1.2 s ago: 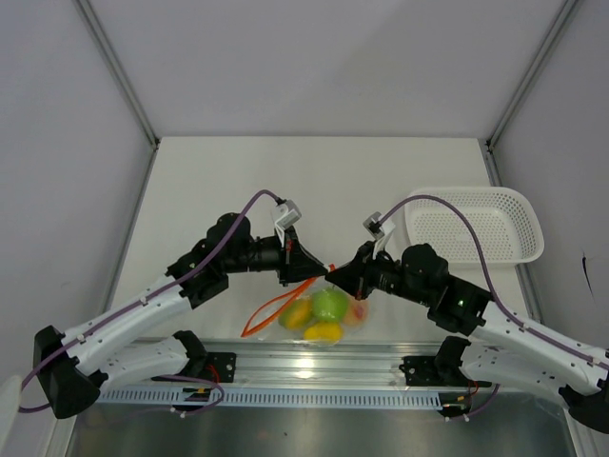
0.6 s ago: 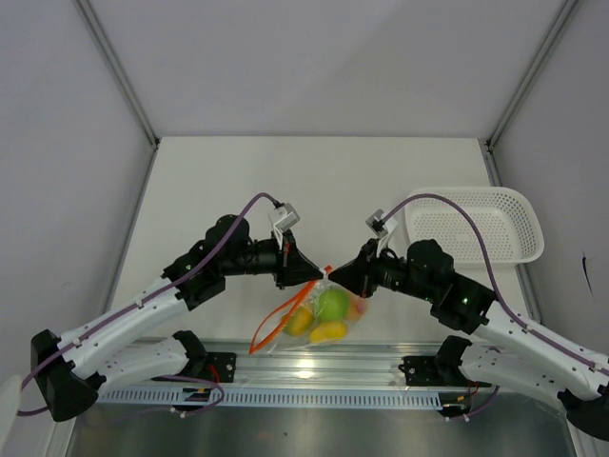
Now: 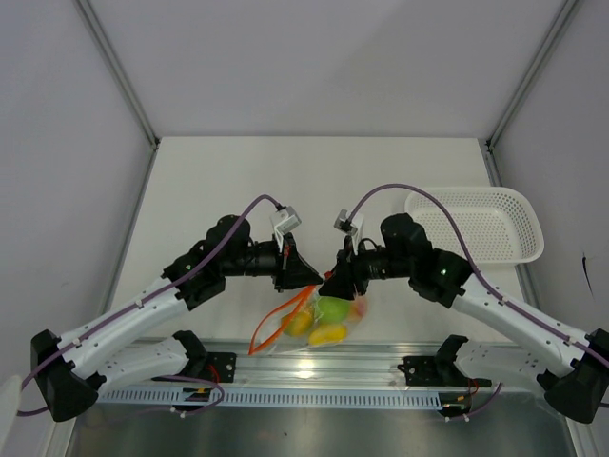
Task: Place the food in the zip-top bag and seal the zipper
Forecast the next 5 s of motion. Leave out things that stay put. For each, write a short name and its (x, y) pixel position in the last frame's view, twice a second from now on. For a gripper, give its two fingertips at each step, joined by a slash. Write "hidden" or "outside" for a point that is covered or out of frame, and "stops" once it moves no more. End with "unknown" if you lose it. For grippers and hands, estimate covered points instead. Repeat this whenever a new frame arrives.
clear zip-top bag with orange zipper: (310, 317) (312, 315) (318, 304) (319, 304) (318, 307) (318, 309) (321, 308) (331, 295) (337, 290) (334, 289) (328, 278)
green apple: (333, 306) (334, 302) (336, 291) (336, 289) (337, 291) (339, 295) (342, 295) (353, 285) (357, 280) (355, 280) (352, 270)
yellow pear: (327, 334) (331, 330) (335, 321) (335, 319) (334, 321) (333, 324) (332, 324) (340, 310) (345, 306) (342, 307) (340, 296)
yellow-green mango: (299, 321) (301, 314) (306, 308) (307, 308) (308, 309) (308, 309) (309, 307) (318, 295) (323, 291) (321, 287) (317, 274)
orange peach: (354, 308) (355, 303) (354, 296) (354, 296) (354, 298) (355, 303) (358, 307) (364, 296) (366, 292) (363, 295) (361, 291)
white and green cauliflower: hidden hidden (306, 322) (305, 323) (304, 324) (305, 324) (310, 324) (319, 310) (320, 306) (318, 307) (315, 300)
robot's left gripper: (322, 278)/(322, 278) (321, 278)/(321, 278) (320, 273)/(320, 273) (311, 283)/(311, 283) (308, 288)/(308, 288) (309, 289)/(309, 289) (309, 288)/(309, 288) (303, 287)/(303, 287) (288, 293)/(288, 293) (279, 294)/(282, 299) (251, 268)/(275, 286)
robot's right gripper: (319, 291)/(323, 282) (322, 282)/(322, 282) (332, 257)/(332, 257) (340, 257)/(341, 256) (332, 261)/(344, 242) (318, 290)/(324, 274) (325, 279)/(325, 279) (352, 260)/(352, 260) (361, 260)/(361, 260) (359, 258)/(359, 258) (347, 255)/(347, 255)

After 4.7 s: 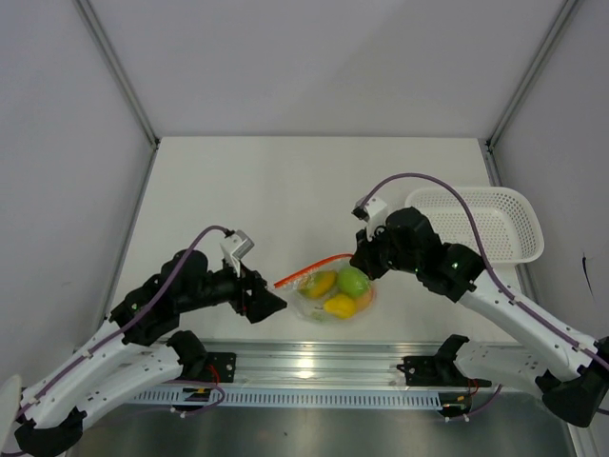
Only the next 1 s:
clear zip-top bag with orange zipper: (330, 288) (326, 269) (330, 240)
green apple: (353, 281) (350, 259) (352, 235)
yellow pear: (340, 306) (341, 287) (341, 246)
yellow-green mango: (318, 284) (317, 265) (318, 234)
orange peach: (361, 296) (362, 286) (361, 259)
white and green cauliflower: (317, 306) (313, 294) (320, 262)
robot's left gripper: (267, 283)/(286, 302) (229, 259)/(254, 277) (225, 269)/(249, 289)
robot's right gripper: (352, 261)/(352, 261) (351, 232)/(351, 232) (349, 198)/(353, 197)

